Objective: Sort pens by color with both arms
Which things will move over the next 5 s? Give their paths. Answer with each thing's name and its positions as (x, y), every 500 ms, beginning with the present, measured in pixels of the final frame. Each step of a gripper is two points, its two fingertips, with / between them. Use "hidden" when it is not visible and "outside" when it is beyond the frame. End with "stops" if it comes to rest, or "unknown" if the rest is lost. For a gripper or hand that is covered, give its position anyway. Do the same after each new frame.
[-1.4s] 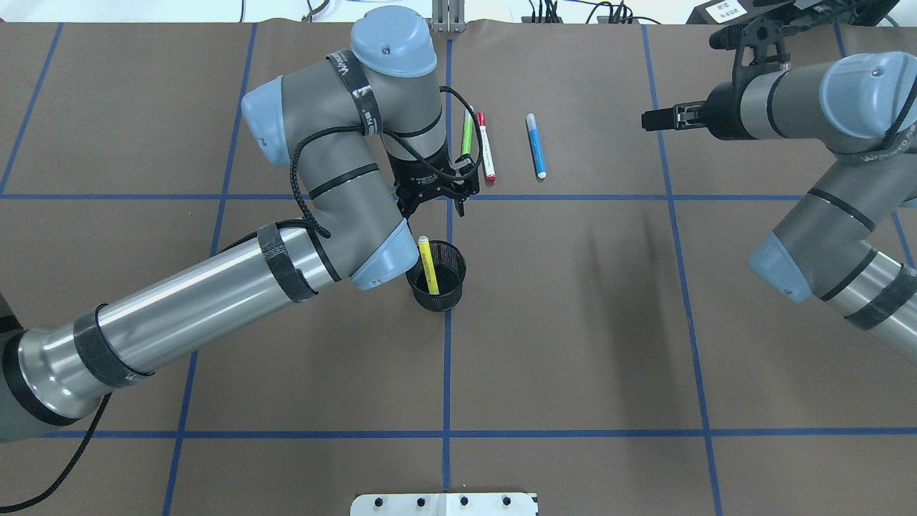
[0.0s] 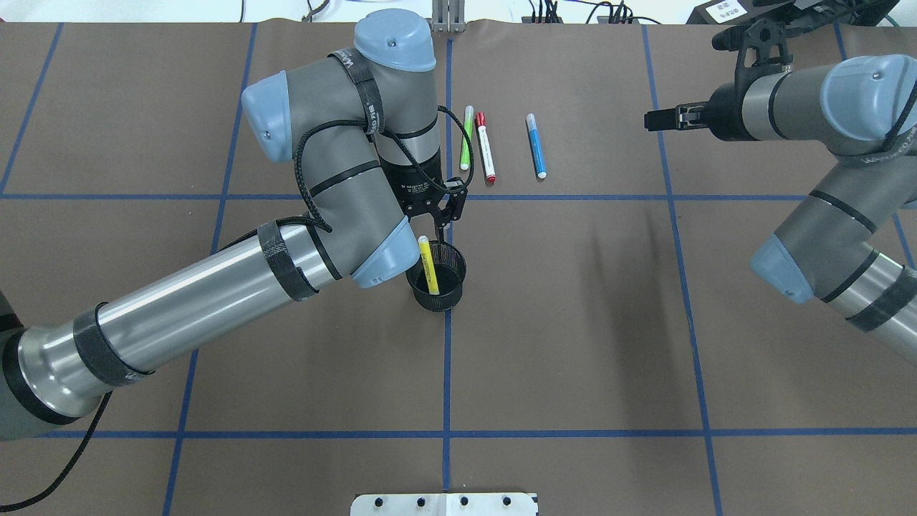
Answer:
yellow marker pen: (427, 265) (426, 262) (421, 245) (392, 172) (369, 93) hidden hidden hidden (405, 128) stops
robot's left gripper: (402, 249)/(440, 239) (416, 246)/(426, 244) (410, 225)/(421, 222) (373, 149)/(386, 144) (343, 63)/(354, 57) (361, 83)/(371, 78) (385, 93)/(393, 88) (401, 102)/(415, 95) (367, 127)/(420, 118) (226, 144)/(286, 153) (38, 147)/(101, 165)
robot's right gripper: (647, 122)/(696, 116) (650, 125)/(699, 118) (656, 128)/(704, 121) (655, 128)/(703, 121) (657, 124)/(706, 118) (664, 129)/(713, 122) (670, 132)/(719, 126) (670, 133)/(719, 127) (672, 134)/(721, 128) (701, 135)/(749, 127) (796, 141)/(843, 129)

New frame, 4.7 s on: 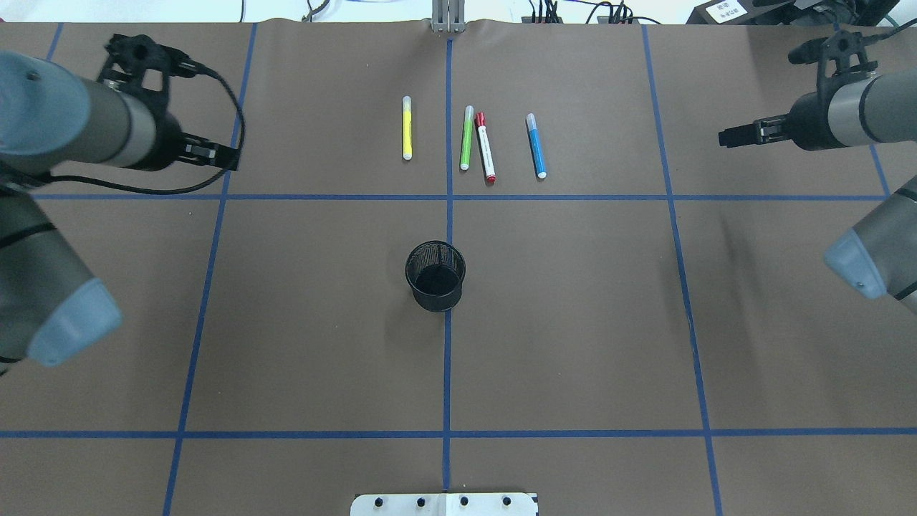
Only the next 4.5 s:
robot's left gripper: (169, 144)/(230, 159) outside/(54, 170) outside outside outside stops
robot's right gripper: (722, 139)/(770, 129) (833, 141)/(880, 132) (907, 128)/outside (911, 127)/outside outside outside stops

